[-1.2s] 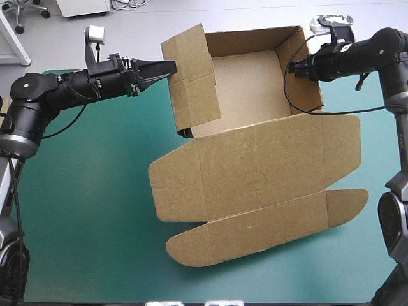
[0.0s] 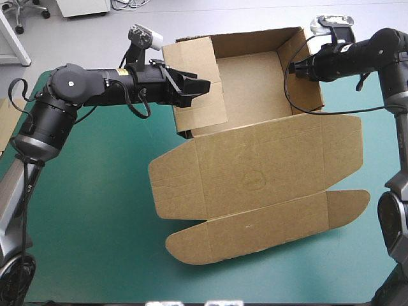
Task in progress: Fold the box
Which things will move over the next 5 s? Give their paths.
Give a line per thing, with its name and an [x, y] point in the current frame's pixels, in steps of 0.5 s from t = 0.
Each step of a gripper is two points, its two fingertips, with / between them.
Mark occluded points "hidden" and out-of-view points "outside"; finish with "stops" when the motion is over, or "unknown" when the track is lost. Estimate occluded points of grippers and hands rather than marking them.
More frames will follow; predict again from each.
brown cardboard box: [254, 147] [246, 146] [243, 146] [242, 146] [240, 147] [236, 147] [243, 145] [251, 144] [255, 142] stops
left gripper: [210, 84]/[209, 89] [172, 67]/[171, 72] [119, 69]/[119, 74] [72, 81]/[72, 86] [69, 110]/[71, 115] [106, 122]/[107, 126] [137, 108]/[138, 112] [164, 89]/[164, 94] [178, 73]/[179, 78] [185, 75]/[186, 80] [192, 86]/[193, 91]

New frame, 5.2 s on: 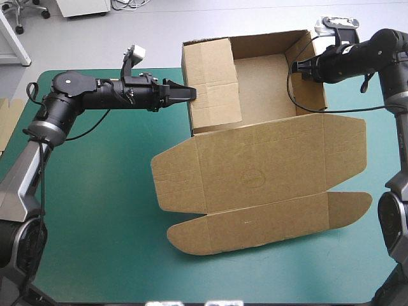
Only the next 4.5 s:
brown cardboard box: [258, 142] [254, 144] [245, 148] [243, 152] [232, 155] [219, 162] [220, 174] [217, 182] [216, 183] [212, 184]
left gripper: [196, 91]/[196, 96] [197, 86]/[196, 92] [190, 88]/[188, 93] [187, 96]/[181, 98] [177, 98]/[171, 99] [171, 104]/[164, 104] [173, 116]/[167, 115] [173, 126]/[168, 125] stops
right gripper: [304, 76]/[312, 75] [301, 80]/[309, 79] [292, 83]/[300, 83] [290, 87]/[297, 86] [283, 94]/[290, 93] [273, 105]/[279, 105] [269, 115]/[275, 115] [264, 124]/[270, 124] [261, 124]/[270, 123] [256, 124]/[270, 122]

